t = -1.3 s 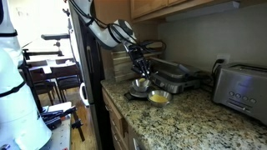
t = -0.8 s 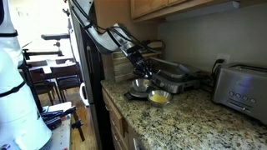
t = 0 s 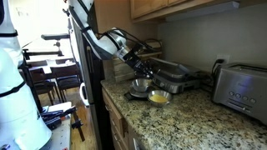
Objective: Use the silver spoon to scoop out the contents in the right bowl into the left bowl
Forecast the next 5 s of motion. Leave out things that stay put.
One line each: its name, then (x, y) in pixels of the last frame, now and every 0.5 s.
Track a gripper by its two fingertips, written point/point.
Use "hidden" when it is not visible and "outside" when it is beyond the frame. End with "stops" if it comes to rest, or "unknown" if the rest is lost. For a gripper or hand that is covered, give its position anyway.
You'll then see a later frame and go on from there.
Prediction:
silver spoon: (149, 76) (149, 77) (147, 76) (143, 73) (140, 69) (146, 68) (165, 68) (186, 87) (185, 99) (183, 110) (182, 117)
gripper: (154, 78)/(153, 78) (152, 79)/(152, 80) (152, 75)/(152, 76) (143, 72)/(142, 73) (142, 67)/(142, 68) (150, 67)/(149, 68) (169, 66)/(168, 67) (188, 87)/(187, 88) (190, 107)/(188, 107) (185, 114)/(184, 114) (182, 117)/(180, 117)

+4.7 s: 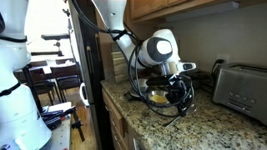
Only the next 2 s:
silver spoon: (182, 115) (182, 118) (181, 121) stops
gripper: (184, 116)/(182, 115) (181, 119)/(179, 118) (183, 120)/(179, 118) (185, 112)/(172, 108) (177, 97)/(161, 95)

